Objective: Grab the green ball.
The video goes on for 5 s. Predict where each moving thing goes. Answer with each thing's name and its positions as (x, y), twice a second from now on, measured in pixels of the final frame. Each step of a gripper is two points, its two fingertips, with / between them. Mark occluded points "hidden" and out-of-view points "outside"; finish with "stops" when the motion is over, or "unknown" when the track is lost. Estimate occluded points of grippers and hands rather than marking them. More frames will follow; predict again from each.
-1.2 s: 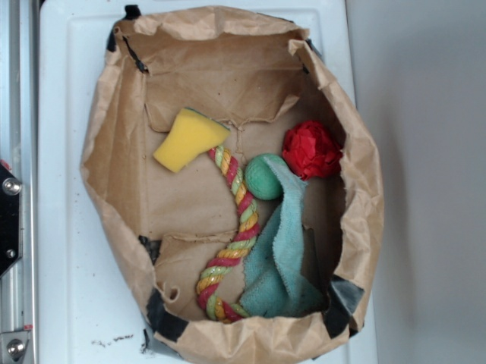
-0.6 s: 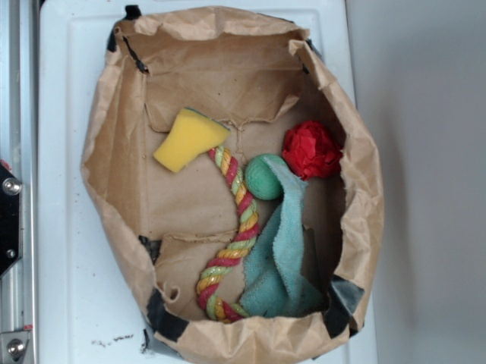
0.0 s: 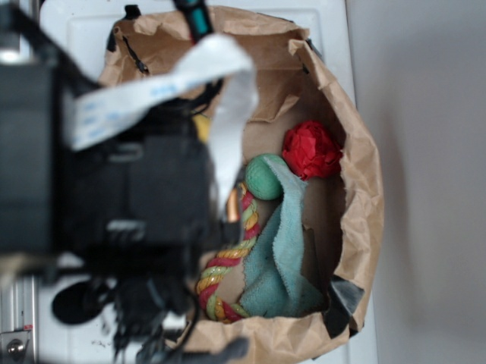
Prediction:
black robot gripper: (148, 171)/(148, 262) (186, 156)/(186, 245) (213, 148)/(212, 236) (227, 145)/(225, 233) (251, 136)/(247, 216) (260, 136)/(255, 215) (270, 136)/(264, 214) (270, 137)/(265, 213) (273, 140)/(268, 209) (271, 142)/(266, 206) (268, 144)/(264, 203)

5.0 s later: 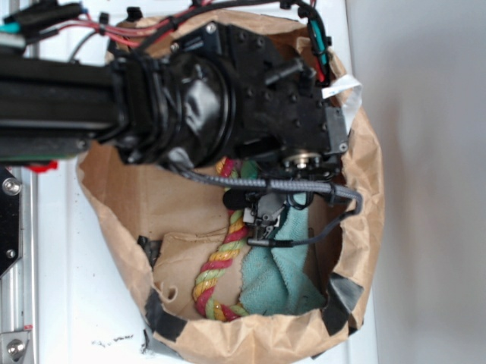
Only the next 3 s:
green ball: (262, 174) (259, 173) (258, 173) (265, 159) (257, 155) (215, 143) (181, 149)
black robot gripper: (268, 144)/(264, 203) (265, 149)/(262, 199) (264, 152)/(261, 196) (268, 138)/(270, 185) (258, 132)/(263, 184) (211, 117)/(216, 173) (180, 119)/(190, 180)

